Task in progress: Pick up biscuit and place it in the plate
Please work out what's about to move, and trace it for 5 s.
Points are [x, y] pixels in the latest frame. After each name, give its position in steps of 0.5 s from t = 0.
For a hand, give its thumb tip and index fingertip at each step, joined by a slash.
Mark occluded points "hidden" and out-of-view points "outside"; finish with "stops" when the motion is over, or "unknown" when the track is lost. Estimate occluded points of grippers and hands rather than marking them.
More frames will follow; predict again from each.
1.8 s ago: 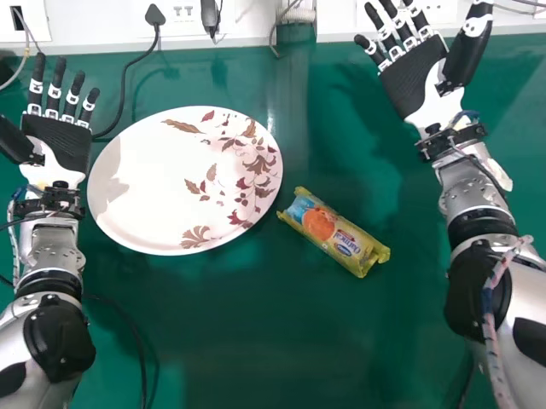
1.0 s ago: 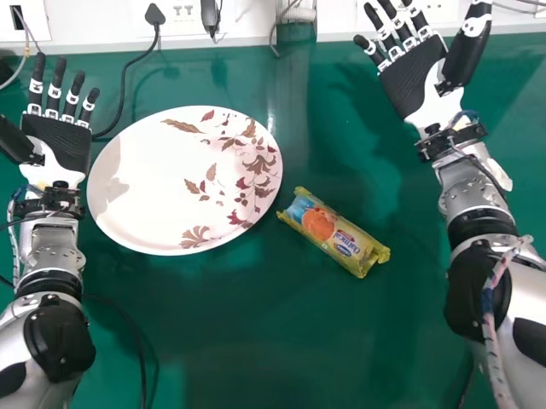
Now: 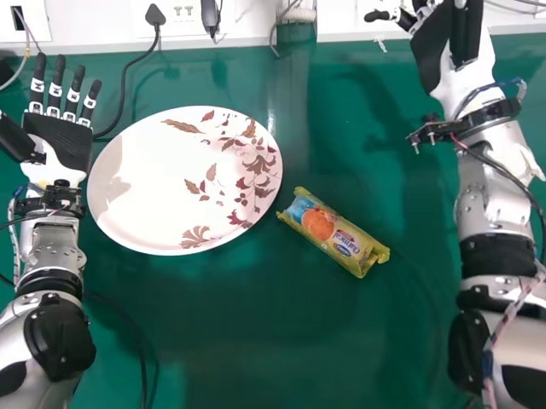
left hand: [0, 110]/[42, 55] [0, 108]/[43, 54] [0, 107]/[43, 52] [0, 106]/[42, 51] [0, 105]/[42, 49] [0, 104]/[42, 48] [0, 103]/[43, 47] stops
right hand: [461, 0]/[428, 0] [428, 0]/[418, 0] [395, 9]/[405, 3] [361, 53]/[385, 18] [327, 97]/[365, 33] [305, 137]/[349, 54] [300, 171]/[338, 84] [308, 197]/[350, 107] [310, 217]/[356, 129] [299, 237]/[338, 147] [299, 243]/[335, 157]

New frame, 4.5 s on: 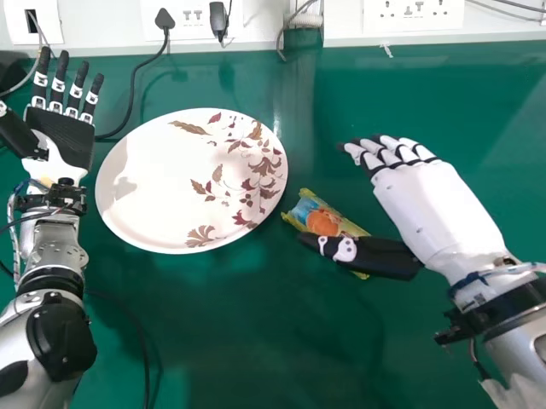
left hand: [0, 100]/[45, 48] [0, 98]/[46, 46] [0, 97]/[48, 45] [0, 96]/[48, 43] [0, 93]/[45, 39] [0, 93]/[43, 37] [0, 91]/[43, 32] [0, 86]/[41, 22] [0, 82]/[40, 16] [0, 84]/[38, 17] [0, 86]/[35, 18]
right hand: [299, 237]/[338, 147] [299, 243]/[335, 157] [298, 249]/[333, 167] [297, 255]/[331, 177] [299, 259]/[334, 187] [306, 260]/[338, 193] [313, 262]/[341, 197] [315, 266]/[342, 202] [314, 265]/[340, 206] [315, 255]/[340, 207] [317, 244]/[340, 207]

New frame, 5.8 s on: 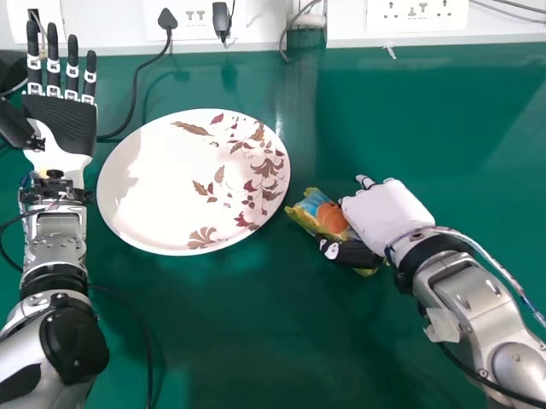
yellow biscuit packet: [338, 231] [343, 229] [351, 214] [335, 185] [297, 167] [262, 151] [234, 140] [196, 126] [184, 127] [183, 141] [185, 157]
left hand: [0, 90]/[32, 22] [0, 97]/[29, 34] [0, 95]/[32, 34] [0, 95]/[36, 37] [0, 94]/[37, 36] [0, 93]/[39, 36] [0, 92]/[43, 36] stops
right hand: [317, 238]/[340, 207] [320, 233]/[345, 203] [322, 214]/[354, 186] [307, 187]/[344, 156] [271, 171]/[308, 138] [238, 157]/[274, 123] [212, 146]/[246, 111] [176, 134]/[209, 98] [164, 134]/[196, 102] [163, 147]/[191, 117] [164, 162]/[190, 133]

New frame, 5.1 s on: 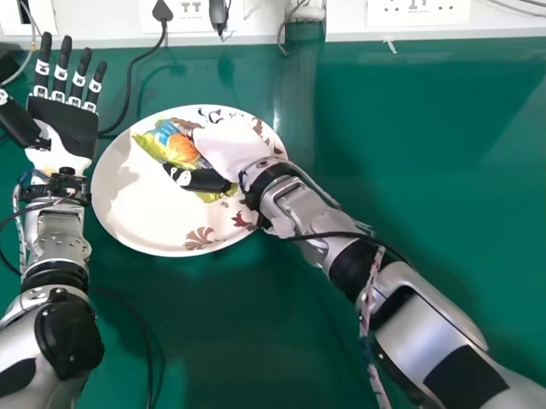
yellow biscuit packet: [185, 160] [185, 164] [184, 164] [183, 168] [182, 173] stops
right hand: [165, 165]/[189, 135] [163, 169]/[186, 138] [162, 170]/[184, 138] [159, 174]/[182, 142] [154, 181]/[177, 147] [146, 176]/[168, 142] [141, 155]/[166, 126] [150, 123]/[175, 102] [167, 81]/[190, 66] [188, 41]/[204, 35] [236, 12]/[224, 19]

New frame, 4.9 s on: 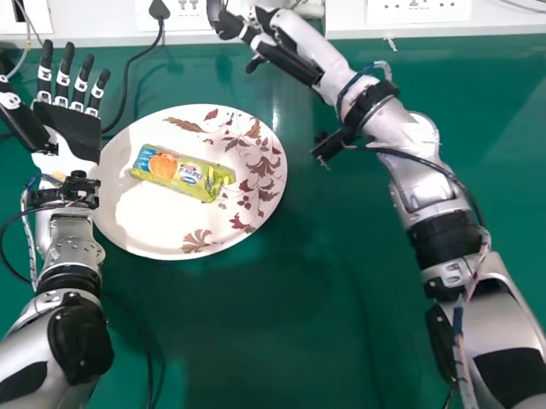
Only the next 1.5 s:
left hand: [0, 79]/[48, 42] [0, 80]/[49, 43] [0, 81]/[49, 45] [0, 90]/[49, 47]
right hand: [220, 15]/[216, 24] [302, 0]/[258, 0] [370, 0]/[314, 0] [419, 0]/[348, 0]

